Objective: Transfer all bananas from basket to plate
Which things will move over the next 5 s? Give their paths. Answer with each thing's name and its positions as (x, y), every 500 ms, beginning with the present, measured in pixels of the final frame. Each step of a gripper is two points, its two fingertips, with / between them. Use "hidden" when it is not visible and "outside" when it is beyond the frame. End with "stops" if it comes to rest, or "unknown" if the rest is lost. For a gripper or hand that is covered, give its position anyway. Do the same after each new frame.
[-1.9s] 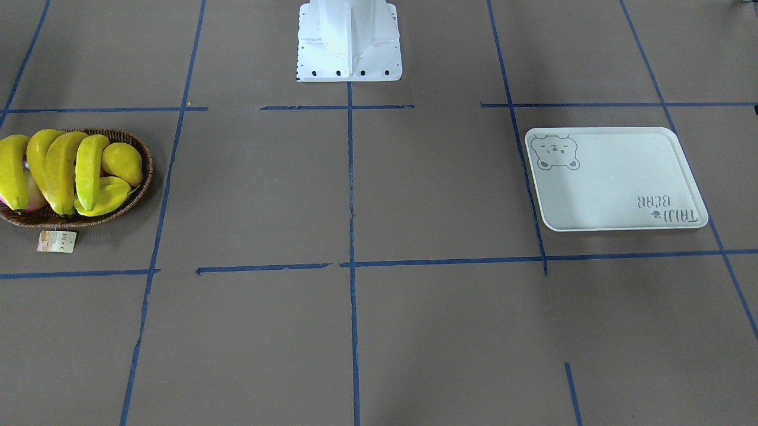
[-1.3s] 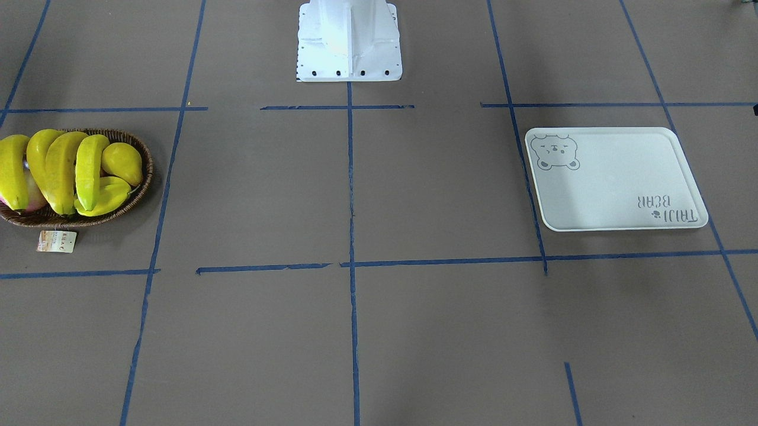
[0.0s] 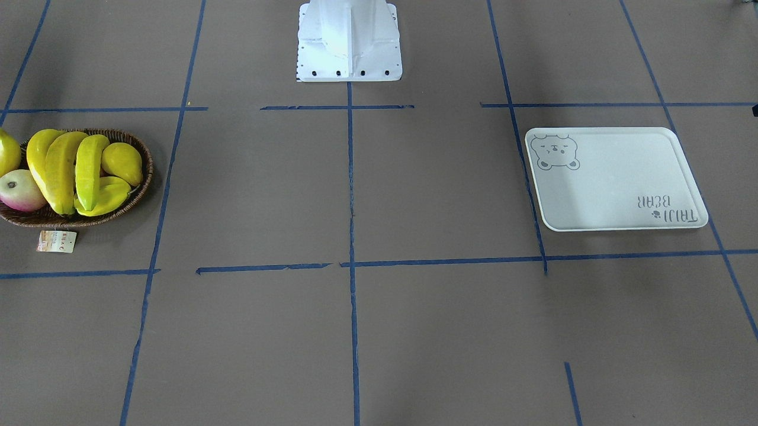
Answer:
robot's right gripper: (1, 142)/outside (2, 143)/outside outside outside outside outside outside outside outside outside outside

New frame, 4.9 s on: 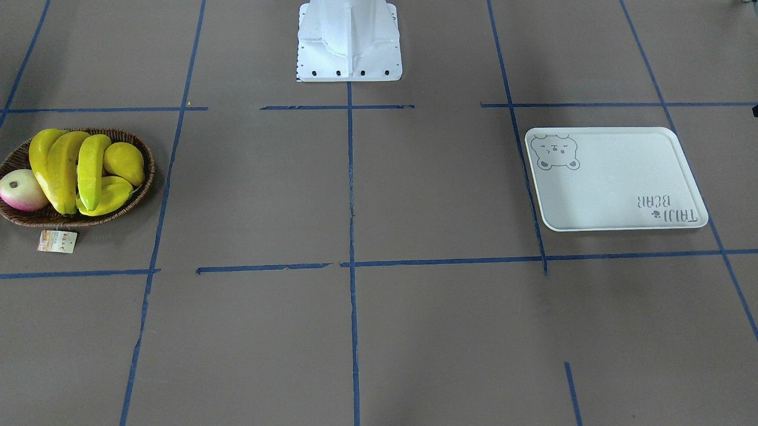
yellow banana with dark tip: hidden hidden hidden (39, 205) (150, 204) (250, 195) (324, 174) (365, 151) (373, 146) (381, 142) (383, 140)
robot's left gripper: outside/(755, 115) outside/(755, 114) outside outside/(717, 147) (656, 179)/(616, 158) (530, 169)/(491, 150) (472, 175)/(429, 154) (432, 177)/(386, 157) (409, 170)/(366, 150) (397, 167)/(363, 151) (387, 164)/(370, 156)
robot's right gripper: outside outside outside (77, 183)/(62, 192) (173, 177)/(159, 187) (264, 169)/(249, 179) (342, 151)/(326, 161) (382, 130)/(367, 140) (395, 121)/(380, 132) stops

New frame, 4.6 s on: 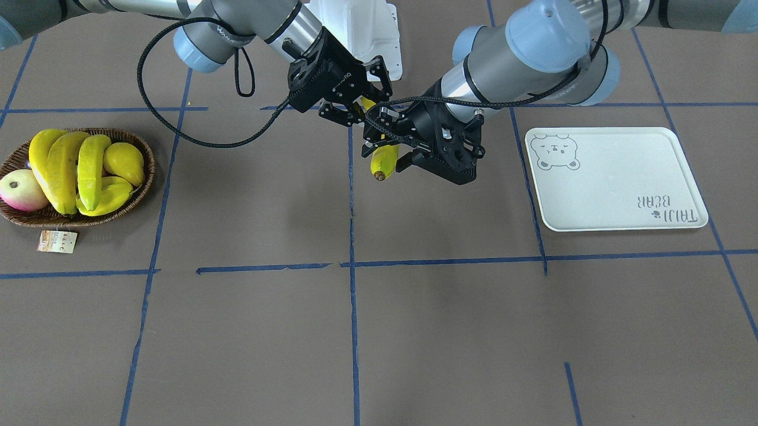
yellow banana with dark tip: (383, 141) (383, 139) (383, 138) (390, 141) (406, 149) (422, 156) (479, 171) (550, 173) (619, 164) (681, 155) (673, 160)
robot's left gripper: (395, 166)/(364, 152) (387, 163)/(370, 155) (387, 162)/(371, 155) (394, 164)/(377, 157) (414, 171)/(399, 165) (434, 181)/(420, 176) (506, 201)/(492, 199) (600, 196)/(587, 195) (667, 187)/(654, 185) (706, 178)/(691, 175) (717, 177)/(701, 175)
robot's right gripper: (397, 119)/(381, 130) (397, 119)/(381, 130) (404, 109)/(368, 133) (404, 106)/(365, 133) (400, 109)/(360, 136) (390, 118)/(349, 143) (356, 121)/(311, 138) (270, 149)/(223, 157) (167, 167)/(117, 177) (72, 169)/(17, 182) (11, 168)/outside

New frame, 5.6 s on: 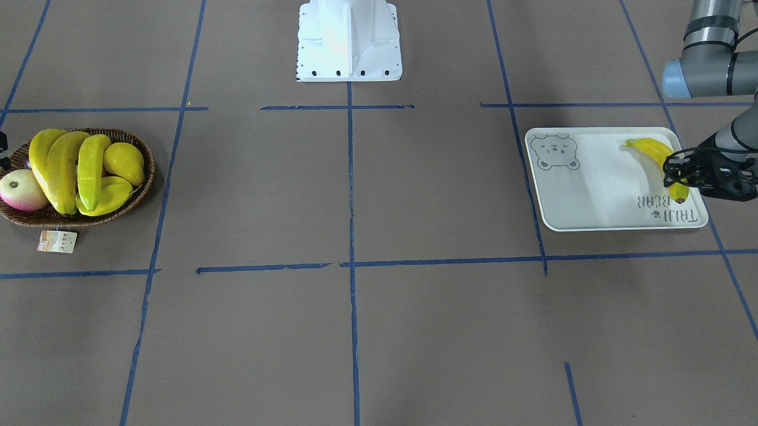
bright yellow ridged banana: (90, 169) (90, 169) (90, 169) (90, 169) (90, 169) (90, 169) (91, 169) (92, 168) (94, 167) (96, 161) (115, 157)
robot's left gripper: (679, 186)/(665, 184) (685, 196)/(652, 190) (697, 194)/(653, 186) (689, 194)/(644, 187) stops
robot's right gripper: (8, 166)/outside (9, 166)/outside (27, 158)/outside (68, 141)/(14, 150) (121, 146)/(71, 151) (120, 142)/(74, 145) (117, 143)/(77, 146) (116, 147)/(79, 149) (110, 149)/(90, 151) (113, 143)/(95, 145) (126, 127)/(108, 131)

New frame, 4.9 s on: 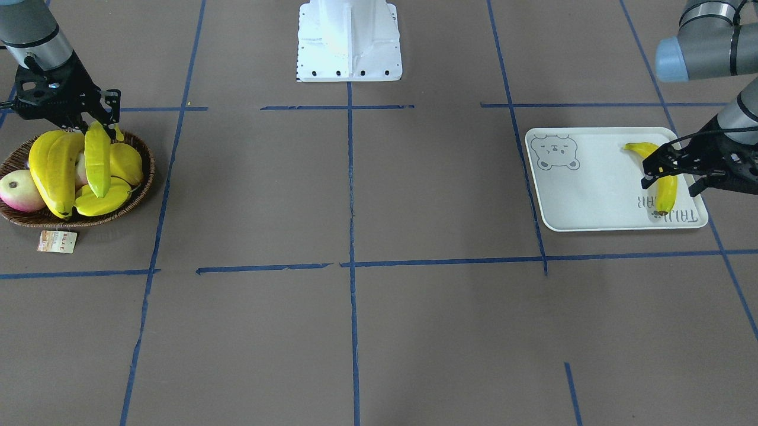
bright yellow ridged banana: (98, 157) (166, 158) (234, 158) (302, 159) (333, 154) (361, 149) (377, 145) (379, 144) (380, 144) (382, 145) (411, 157)
robot's left gripper: (686, 194)/(642, 187) (660, 197)/(618, 191) (613, 193)/(577, 188) (513, 172)/(479, 161) (446, 161)/(409, 144) (408, 155)/(370, 139) (389, 153)/(353, 140) (374, 153)/(360, 148) (376, 154)/(362, 149) (380, 156)/(365, 151) (409, 170)/(396, 168)
robot's right gripper: (118, 128)/(99, 131) (185, 147)/(167, 151) (257, 146)/(241, 152) (314, 138)/(301, 147) (362, 129)/(349, 139) (383, 123)/(369, 133) (392, 119)/(379, 130) (393, 119)/(379, 130) (393, 118)/(378, 129) (398, 108)/(364, 133) (385, 119)/(348, 139)

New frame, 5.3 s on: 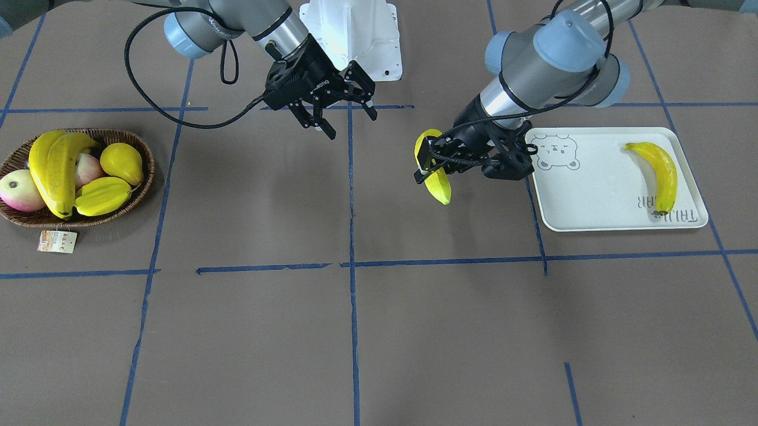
bright yellow ridged banana: (432, 166) (504, 169) (576, 172) (632, 175) (630, 180) stops
robot's left gripper: (450, 188)/(437, 188) (537, 201)/(526, 206) (606, 188)/(596, 194) (637, 188)/(626, 194) (646, 188)/(627, 196) (672, 184)/(637, 193) (639, 188)/(602, 191) (614, 188)/(577, 189) stops
robot's right gripper: (368, 118)/(328, 134) (331, 123)/(287, 130) (305, 138)/(259, 140) (301, 141)/(255, 143) (301, 141)/(256, 143) (283, 144)/(236, 146) (213, 142)/(161, 146) (150, 135)/(98, 142) (115, 138)/(65, 142) (101, 149)/(52, 152) (98, 151)/(50, 155)

